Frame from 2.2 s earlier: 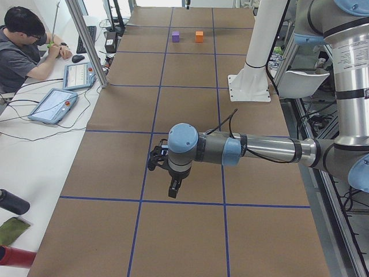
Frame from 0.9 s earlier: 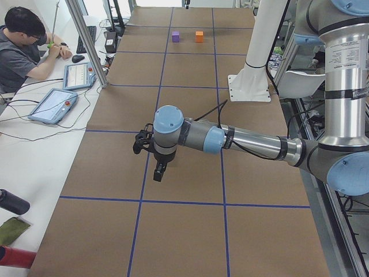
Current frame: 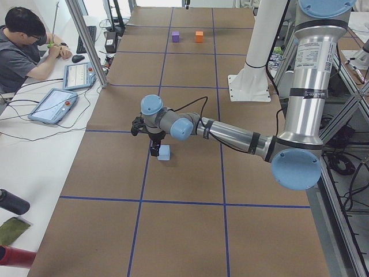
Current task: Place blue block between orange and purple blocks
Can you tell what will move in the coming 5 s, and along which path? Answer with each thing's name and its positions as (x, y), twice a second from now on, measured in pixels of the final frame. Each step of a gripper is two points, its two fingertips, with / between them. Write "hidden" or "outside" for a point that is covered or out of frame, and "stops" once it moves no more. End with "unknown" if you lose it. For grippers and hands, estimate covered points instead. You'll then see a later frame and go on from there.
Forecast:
light blue block: (164, 152) (164, 152) (164, 152) (164, 150) (164, 151) (164, 151) (164, 149) (163, 141) (164, 126) (171, 106) (178, 87)
robot's left gripper: (157, 155)/(162, 140) (158, 154)/(162, 141) (160, 160)/(163, 147) (162, 158)/(164, 144) (162, 156)/(164, 142) (163, 157)/(165, 143) (165, 156)/(170, 144) (166, 152)/(170, 144) (161, 129)/(163, 122) (172, 99)/(173, 93) (181, 87)/(182, 81)

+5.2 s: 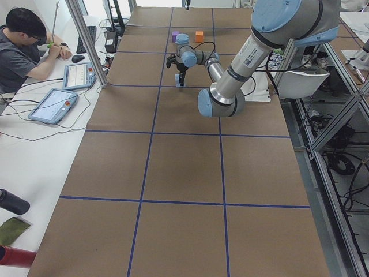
light blue block: (180, 80) (181, 83) hidden hidden hidden hidden (181, 84) (181, 84) (181, 84) (180, 77) (178, 65)
robot's left gripper: (182, 86)/(183, 81) (182, 88)/(184, 81) (176, 79)/(178, 70) (168, 94)/(173, 84) (153, 129)/(162, 117) (154, 173)/(165, 156) (166, 188)/(174, 169) (171, 190)/(179, 171) stops
robot's right gripper: (187, 11)/(186, 7) (187, 11)/(186, 7) (187, 11)/(185, 7) (185, 13)/(183, 11) (179, 24)/(179, 22) (179, 43)/(179, 39) (184, 66)/(184, 59) (182, 79)/(183, 71) (183, 85)/(183, 76) (184, 89)/(184, 81) (181, 84)/(181, 79)

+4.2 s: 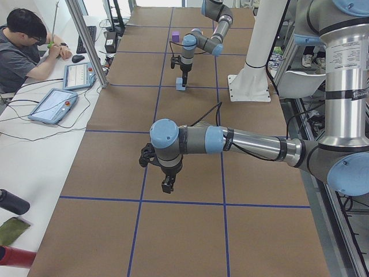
light blue block: (181, 84) (179, 72) (178, 61) (177, 49) (181, 38) (183, 32) (185, 34) (186, 36) stops
robot's right gripper: (183, 87)/(184, 78) (183, 88)/(183, 83) (180, 77)/(180, 72) (179, 51)/(179, 47) (182, 39)/(182, 35) (187, 36)/(187, 33) (188, 37)/(188, 34) (188, 38)/(189, 33) (188, 34)/(188, 29) (187, 17)/(186, 13) (190, 3)/outside

